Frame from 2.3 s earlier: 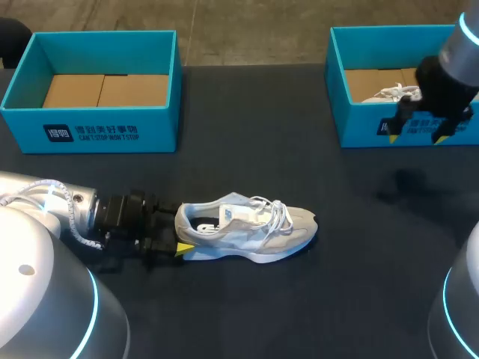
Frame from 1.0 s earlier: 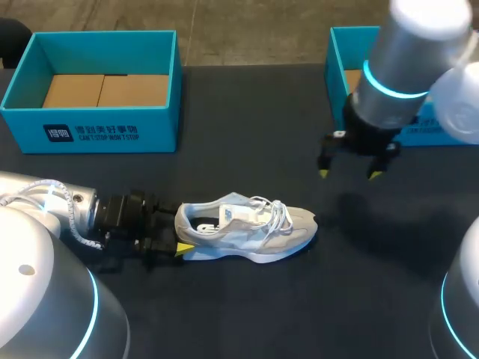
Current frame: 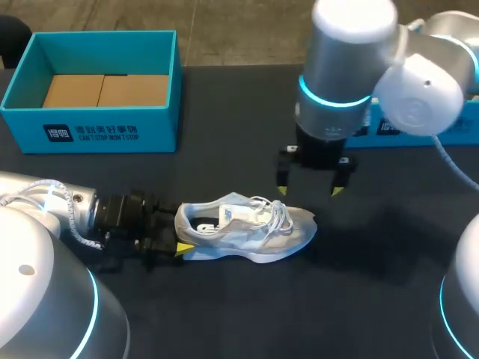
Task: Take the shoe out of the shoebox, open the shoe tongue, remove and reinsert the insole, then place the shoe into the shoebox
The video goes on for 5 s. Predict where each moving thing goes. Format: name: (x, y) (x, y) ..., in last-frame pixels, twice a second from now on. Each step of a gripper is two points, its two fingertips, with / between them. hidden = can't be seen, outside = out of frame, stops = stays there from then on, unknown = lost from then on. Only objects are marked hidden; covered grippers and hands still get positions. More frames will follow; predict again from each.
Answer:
robot's right gripper: (287, 191)/(329, 192) (244, 201)/(288, 200) (226, 215)/(268, 212) (211, 223)/(252, 217) (216, 229)/(254, 220) (238, 226)/(266, 214) (255, 216)/(258, 215) (285, 209)/(286, 208) (298, 212)/(299, 212) (294, 221)/(319, 216) (277, 211)/(316, 207)

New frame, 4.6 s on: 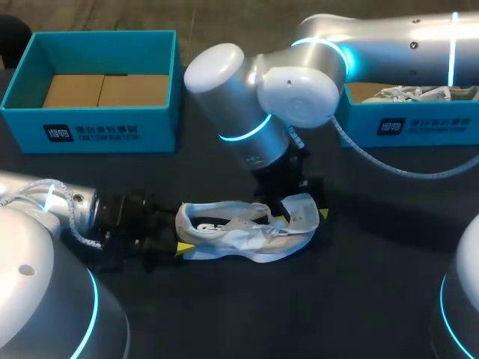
robot's right gripper: (292, 221)/(322, 216) (274, 207)/(313, 203) (257, 189)/(299, 181) (233, 185)/(274, 167) (215, 198)/(242, 171) (219, 190)/(222, 185) (214, 194)/(214, 194) (221, 209)/(221, 209) (218, 207)/(218, 207) (221, 219)/(221, 219) (229, 225)/(229, 225)

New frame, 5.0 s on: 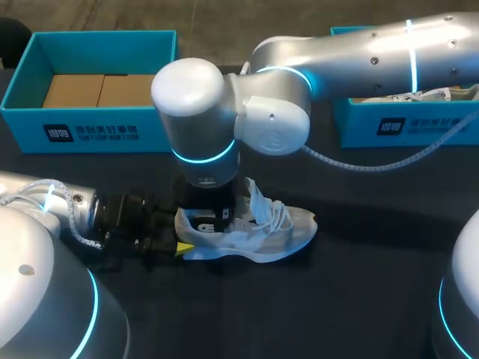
black insole with white logo: (244, 233) (244, 233) (244, 233) (244, 233) (244, 233) (244, 233) (242, 229) (239, 222) (235, 218) (229, 215) (226, 213)
robot's right gripper: (229, 225)/(229, 225) (229, 227)/(230, 219) (228, 230)/(230, 218) (227, 235)/(229, 221) (227, 236)/(228, 232) (230, 232)/(230, 231) (234, 215)/(234, 215) (231, 206)/(231, 206) (221, 199)/(221, 199) (215, 201)/(214, 197) (216, 206)/(217, 193)

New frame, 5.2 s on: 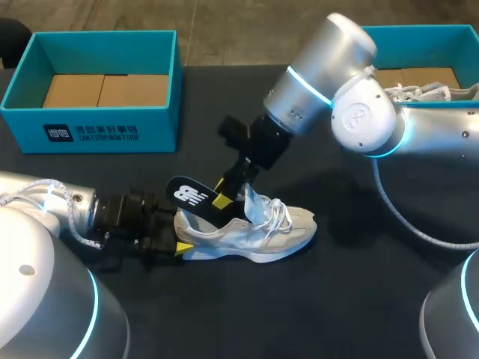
black insole with white logo: (226, 213) (226, 213) (223, 211) (206, 184) (200, 163) (201, 157) (188, 129) (176, 99) (189, 98) (205, 102) (215, 102)
robot's right gripper: (217, 206)/(218, 195) (211, 210)/(211, 201) (204, 205)/(204, 205) (184, 165)/(185, 164) (183, 149)/(183, 148) (180, 143)/(181, 142) (168, 113)/(168, 113) (158, 74)/(159, 74) (171, 69)/(171, 69) (194, 69)/(195, 69) (201, 74)/(201, 74)

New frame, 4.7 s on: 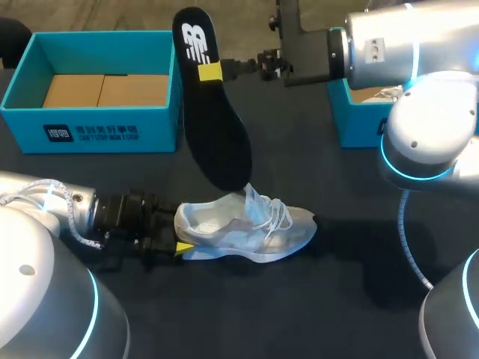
black insole with white logo: (212, 104) (216, 101) (243, 92) (256, 105) (264, 123) (263, 137) stops
robot's left gripper: (195, 218)/(192, 246) (195, 218)/(193, 246) (195, 218)/(192, 246) (195, 218)/(192, 246) (195, 218)/(192, 246) (195, 218)/(192, 246) (195, 218)/(192, 246) (195, 219)/(192, 247) (185, 219)/(181, 252) (174, 216)/(169, 246) (168, 208)/(160, 235)
robot's right gripper: (200, 73)/(200, 73) (204, 69)/(204, 69) (229, 53)/(229, 53) (247, 58)/(248, 59) (251, 80)/(252, 80) (252, 95)/(253, 96) stops

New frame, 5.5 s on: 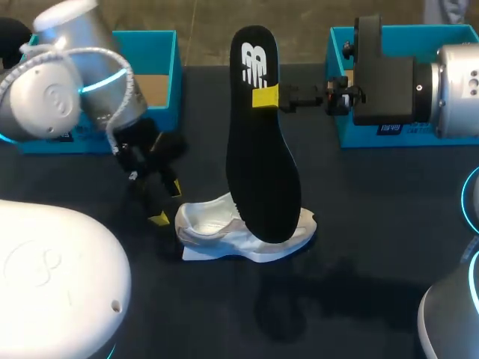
white and beige sneaker: (245, 230) (245, 230) (245, 230) (245, 230) (245, 230) (245, 230) (245, 230) (245, 230) (241, 221) (235, 210) (226, 201)
robot's left gripper: (175, 197)/(165, 223) (182, 198)/(171, 225) (191, 195)/(181, 225) (189, 197)/(179, 229) (196, 189)/(187, 221) (214, 176)/(206, 206) (232, 186)/(226, 215) (236, 199)/(233, 214) (241, 210)/(240, 211) (236, 193)/(235, 194) (231, 190)/(229, 189)

